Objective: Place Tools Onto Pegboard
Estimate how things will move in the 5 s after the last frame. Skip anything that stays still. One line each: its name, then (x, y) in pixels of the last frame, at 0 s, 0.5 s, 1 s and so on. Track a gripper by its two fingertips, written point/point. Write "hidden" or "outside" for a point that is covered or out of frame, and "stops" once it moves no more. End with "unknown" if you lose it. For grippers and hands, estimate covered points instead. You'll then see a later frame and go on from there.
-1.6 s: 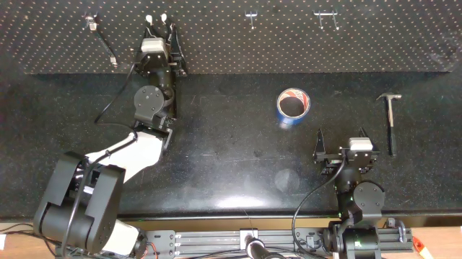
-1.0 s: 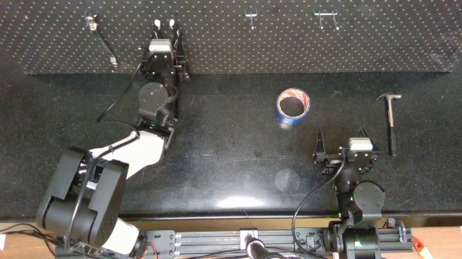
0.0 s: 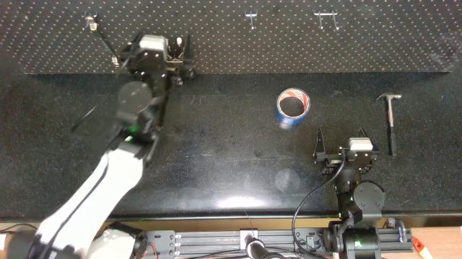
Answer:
robot's left gripper: (144, 35)/(186, 39) (46, 92)/(97, 85) (69, 126)/(116, 121) (95, 129)/(135, 127) (108, 132)/(148, 134) (102, 133)/(141, 132) stops
robot's right gripper: (324, 133)/(361, 133) (324, 133)/(361, 133) (324, 133)/(361, 133) (324, 133)/(361, 133) (324, 133)/(361, 133) (324, 133)/(361, 133) (324, 133)/(361, 133) (324, 133)/(361, 133) (322, 87)/(363, 86) (274, 101)/(307, 98) (269, 112)/(301, 115)

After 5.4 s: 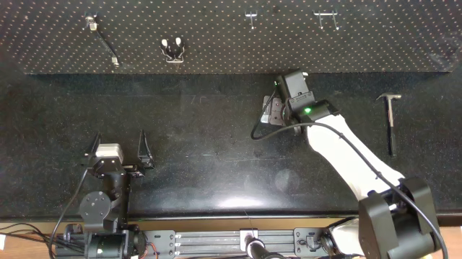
blue tape roll: hidden hidden hidden hidden hidden (302, 78) (295, 67) (282, 49) (262, 33) (256, 33) (255, 31)
robot's right gripper: (272, 110)/(303, 116) (276, 112)/(303, 115) (286, 114)/(293, 114) (288, 114)/(291, 114) (289, 114)/(290, 114) (292, 97)/(293, 97) (277, 66)/(278, 65) (266, 61)/(267, 60) (249, 50)/(250, 49) (242, 50)/(243, 49) (244, 48)/(245, 47)

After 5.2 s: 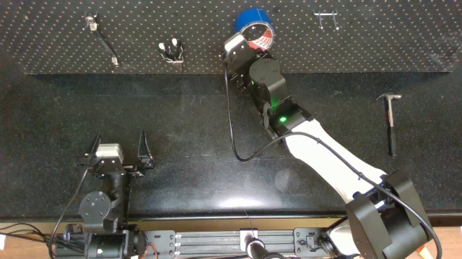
robot's right gripper: (243, 49)/(247, 46) (236, 64)/(268, 42) (276, 73)/(315, 50) (385, 64)/(426, 67) (426, 93)/(459, 111) (427, 93)/(460, 112) (439, 109)/outside (412, 137)/(452, 145) (394, 153)/(429, 154) (387, 148)/(421, 149) (381, 146)/(414, 145)

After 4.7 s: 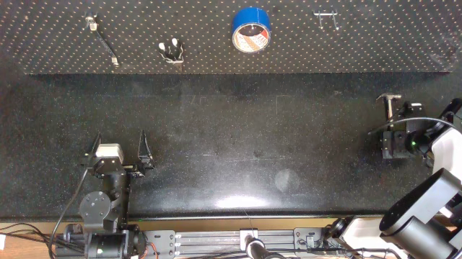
robot's right gripper: (385, 149)/(419, 149) (380, 147)/(413, 147) (377, 145)/(409, 147) (383, 146)/(405, 147) (386, 146)/(403, 146) (391, 146)/(401, 146) (393, 146)/(399, 146) stops

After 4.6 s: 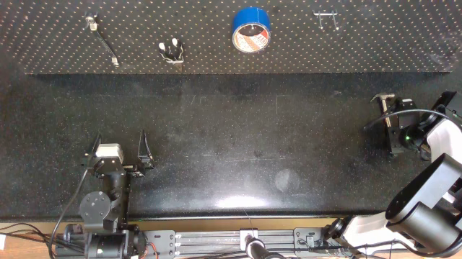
claw hammer with black handle: (388, 123) (399, 118) (409, 113) (417, 93) (403, 60) (370, 40) (344, 39) (327, 41) (321, 40) (324, 38) (324, 37)
robot's right gripper: (395, 146)/(398, 146) (396, 146)/(398, 146) (410, 138)/(412, 138) (423, 119)/(424, 119) (387, 88)/(389, 89) (370, 60)/(372, 60) (338, 68)/(339, 68) (325, 74)/(327, 74) (323, 69)/(324, 69) (320, 69)/(321, 69) (316, 69)/(328, 71)

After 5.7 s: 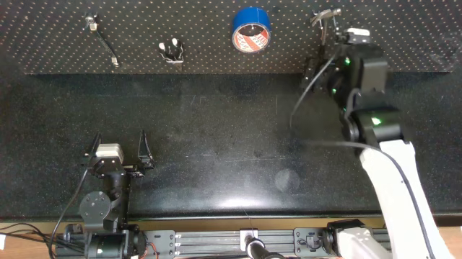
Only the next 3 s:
robot's right gripper: (312, 61)/(348, 67) (323, 70)/(362, 76) (345, 86)/(383, 95) (334, 123)/(367, 130) (334, 130)/(371, 135) (337, 131)/(375, 135) (336, 131)/(374, 134)

